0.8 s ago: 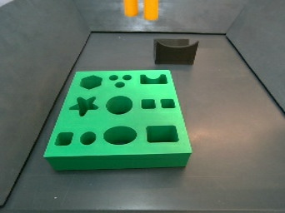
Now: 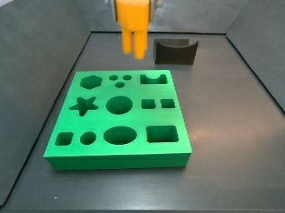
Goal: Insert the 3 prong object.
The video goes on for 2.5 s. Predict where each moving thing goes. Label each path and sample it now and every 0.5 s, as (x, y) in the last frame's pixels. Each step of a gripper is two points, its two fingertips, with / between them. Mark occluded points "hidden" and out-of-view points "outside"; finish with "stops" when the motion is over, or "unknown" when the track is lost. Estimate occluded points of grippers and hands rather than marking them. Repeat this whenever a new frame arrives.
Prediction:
orange three-prong peg: (134, 22) (121, 48) (117, 55) (118, 58) (118, 63) (118, 69)
robot gripper: (116, 21)/(151, 23) (104, 47)/(136, 49) (101, 53)/(131, 58) (102, 57)/(130, 64) (105, 64)/(131, 72) (105, 70)/(131, 80)

